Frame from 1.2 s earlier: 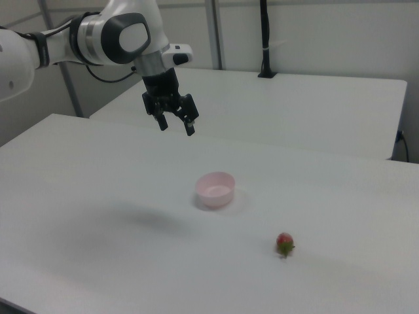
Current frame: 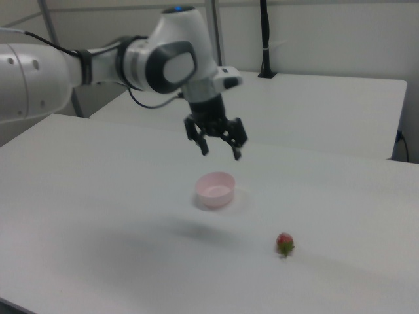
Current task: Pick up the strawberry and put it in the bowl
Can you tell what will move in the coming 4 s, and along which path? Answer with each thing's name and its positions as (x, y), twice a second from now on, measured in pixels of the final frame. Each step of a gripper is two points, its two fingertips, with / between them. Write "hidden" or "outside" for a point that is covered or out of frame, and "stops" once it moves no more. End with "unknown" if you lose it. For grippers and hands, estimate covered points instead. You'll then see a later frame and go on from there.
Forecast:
red strawberry with green leaves: (285, 244) (285, 244) (285, 244) (283, 244) (259, 217) (229, 182) (215, 176) (212, 190) (216, 190)
gripper: (238, 159)/(209, 155) (282, 207)/(248, 205) (300, 234)/(268, 235) (295, 244)/(276, 245) (294, 235)/(279, 236) (252, 178)/(238, 178) (213, 176)/(201, 175) (221, 164)/(195, 161) (166, 126)/(140, 121)

